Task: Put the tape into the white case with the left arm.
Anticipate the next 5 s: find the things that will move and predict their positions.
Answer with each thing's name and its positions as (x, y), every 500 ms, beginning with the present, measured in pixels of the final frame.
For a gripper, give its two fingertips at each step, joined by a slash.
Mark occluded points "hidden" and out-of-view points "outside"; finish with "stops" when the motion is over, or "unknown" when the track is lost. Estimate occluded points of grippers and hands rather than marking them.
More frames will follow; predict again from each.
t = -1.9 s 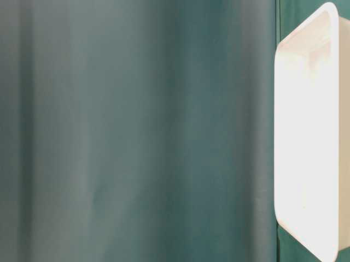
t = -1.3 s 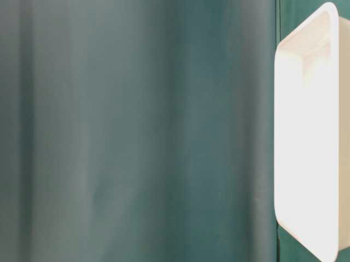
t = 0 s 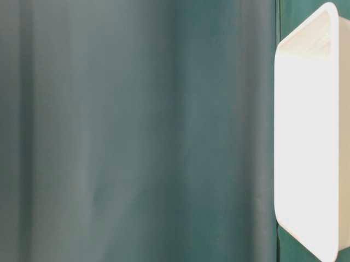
robot's left gripper: outside outside (226, 238)/outside (229, 234)/outside (238, 234)/outside (277, 226)/outside (309, 226)/outside outside outside outside outside

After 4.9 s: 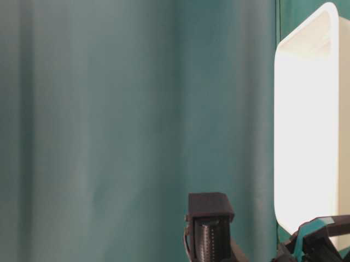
yellow tape roll: hidden hidden hidden (319, 192) (296, 168) (285, 159) (284, 146) (293, 143) (304, 141) (308, 141) (308, 141)
robot's left gripper: outside outside outside (318, 200)/(327, 207) (291, 163)/(298, 164) (282, 154)/(289, 153) (283, 140)/(289, 138) (284, 139)/(291, 136) (278, 141)/(302, 133) (269, 141)/(292, 135) (263, 164)/(289, 167)

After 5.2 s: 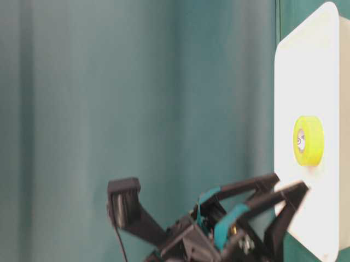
robot's left gripper: (268, 175)/(297, 185) (282, 223)/(319, 255) (238, 248)/outside (219, 259)/outside (238, 259)/outside (274, 214)/outside (328, 148)/outside outside outside outside outside

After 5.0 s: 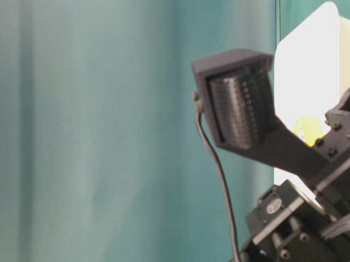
red tape roll: hidden hidden hidden hidden hidden (344, 135) (323, 139) (301, 144) (308, 144) (330, 142) (330, 142)
robot's left gripper: outside outside outside outside outside (306, 130)/(316, 131) (285, 139)/(293, 139) (275, 144)/(282, 142) (282, 145)/(289, 143) (272, 145)/(295, 137) (259, 151)/(280, 144)

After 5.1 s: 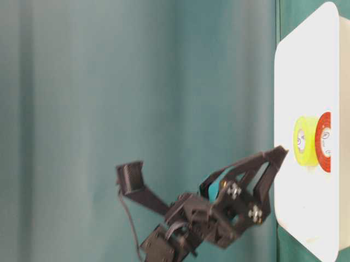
robot's left gripper: (255, 156)/(276, 151) (252, 187)/(276, 194) (237, 229)/(261, 250) outside outside outside outside outside outside outside outside

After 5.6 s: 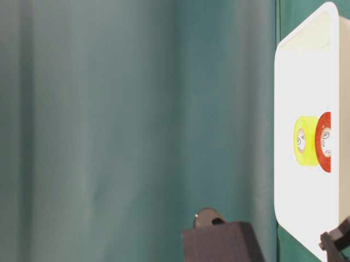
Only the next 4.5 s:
white tape roll: hidden hidden hidden hidden (349, 221) (330, 212) (304, 205) (301, 205) (311, 205) (325, 198)
robot's left gripper: outside outside outside outside (337, 211)/outside (296, 201)/(305, 206) (269, 198)/(276, 200) (283, 201)/(291, 203) (280, 200)/(295, 202) (273, 198)/(302, 203)

